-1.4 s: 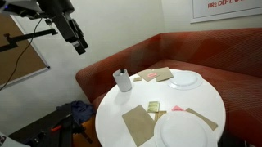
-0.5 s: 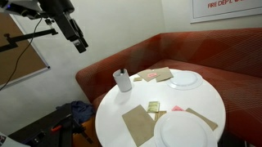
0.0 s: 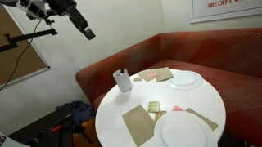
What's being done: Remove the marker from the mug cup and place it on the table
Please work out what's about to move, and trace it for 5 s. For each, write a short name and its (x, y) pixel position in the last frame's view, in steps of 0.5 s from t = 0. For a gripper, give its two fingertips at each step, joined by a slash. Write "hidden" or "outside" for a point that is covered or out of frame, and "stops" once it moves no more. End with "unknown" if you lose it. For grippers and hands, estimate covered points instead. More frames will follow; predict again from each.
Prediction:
gripper: (94, 38)/(91, 39) (101, 38)/(95, 41) (106, 49)/(97, 52) (110, 57)/(101, 59) (114, 61)/(105, 63) (117, 65)/(109, 66) (120, 68)/(113, 68) (120, 71)/(114, 71) (121, 72)/(115, 72) (122, 72)/(117, 72) (124, 71)/(119, 72)

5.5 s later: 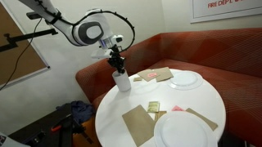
white marker with black cap: (123, 79) (123, 79) (122, 76) (119, 70) (116, 62) (116, 55) (119, 59) (123, 68) (128, 79) (133, 89) (133, 92)
gripper: (124, 72)/(120, 72) (123, 72)/(121, 72) (122, 69)/(120, 69) (119, 62)/(117, 63) (116, 53)/(114, 54) (115, 45)/(113, 45) (119, 49)/(117, 49) (125, 59)/(123, 58) (133, 72)/(132, 71) (137, 82)/(136, 81) (139, 87)/(138, 84)

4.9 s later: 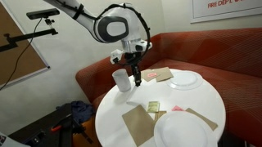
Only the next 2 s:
gripper: (139, 86)/(138, 84) (140, 92)/(137, 85) (138, 83)/(134, 76) (132, 70)/(128, 65) (119, 56)/(115, 55)

